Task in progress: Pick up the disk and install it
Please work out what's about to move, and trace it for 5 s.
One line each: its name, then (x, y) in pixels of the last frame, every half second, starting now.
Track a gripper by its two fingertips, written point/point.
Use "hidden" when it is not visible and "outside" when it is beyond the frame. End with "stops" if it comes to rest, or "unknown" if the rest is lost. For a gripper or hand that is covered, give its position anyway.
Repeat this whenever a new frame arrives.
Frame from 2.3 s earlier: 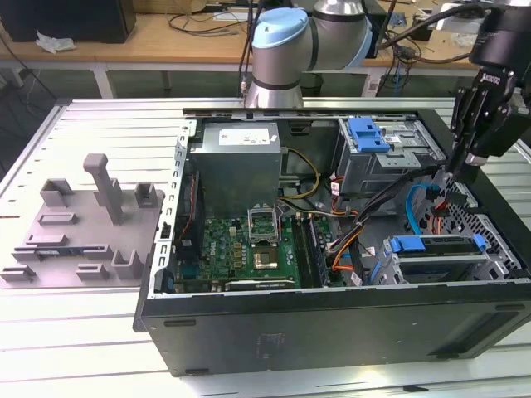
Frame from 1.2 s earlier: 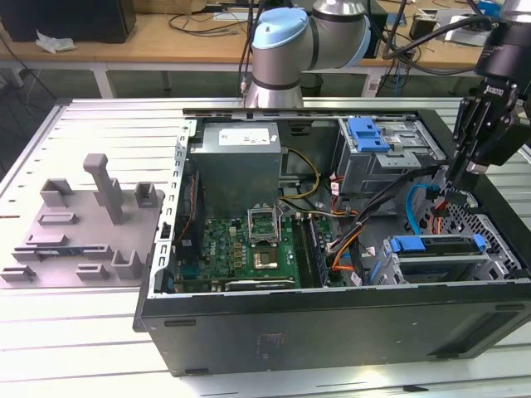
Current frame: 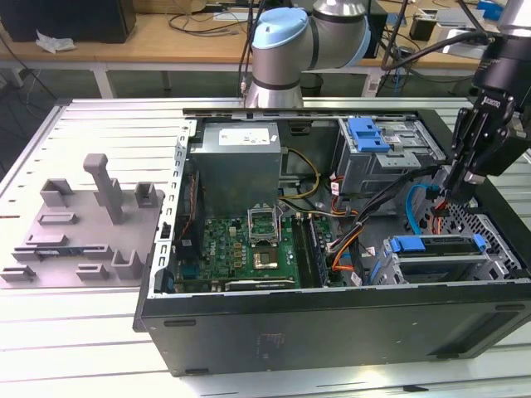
black power connector with colored wires: (455, 198) (455, 198) (453, 198) (452, 197) (452, 197) (448, 195) (442, 192) (441, 194) (444, 199) (446, 202) (448, 203)
gripper: (454, 190)/(461, 198) (453, 191)/(460, 199) (453, 192)/(460, 200) (455, 195)/(457, 197) (455, 195)/(457, 197) (451, 192)/(453, 194) (446, 188)/(447, 190) (443, 190)/(444, 192) (445, 194)/(447, 197) (450, 200)/(452, 202) (455, 200)/(456, 203)

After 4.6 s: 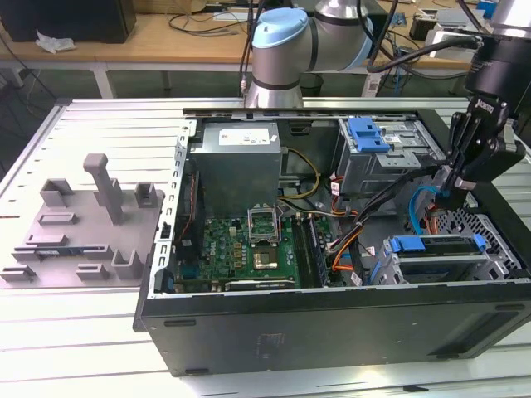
black power connector with colored wires: (446, 202) (448, 204) (449, 205) (451, 208) (451, 209) (452, 210) (453, 213) (454, 214) (454, 215) (454, 215) (455, 211)
gripper: (450, 200)/(452, 202) (455, 200)/(457, 203) (452, 201)/(454, 204) (453, 204)/(455, 207) (453, 204)/(454, 207) (453, 206)/(455, 209) (454, 210)/(456, 213) (456, 211)/(457, 214) (455, 211)/(457, 214) (456, 209)/(458, 213) (457, 206)/(459, 210)

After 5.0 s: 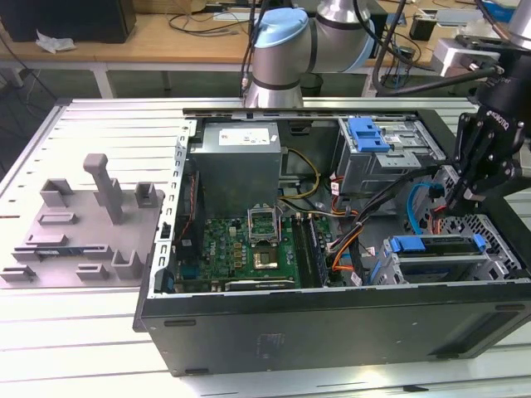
gripper: (457, 206)/(459, 210) (458, 204)/(460, 208) (457, 207)/(459, 211) (456, 208)/(458, 212) (456, 208)/(458, 212) (459, 212)/(461, 216) (461, 214)/(463, 219) stops

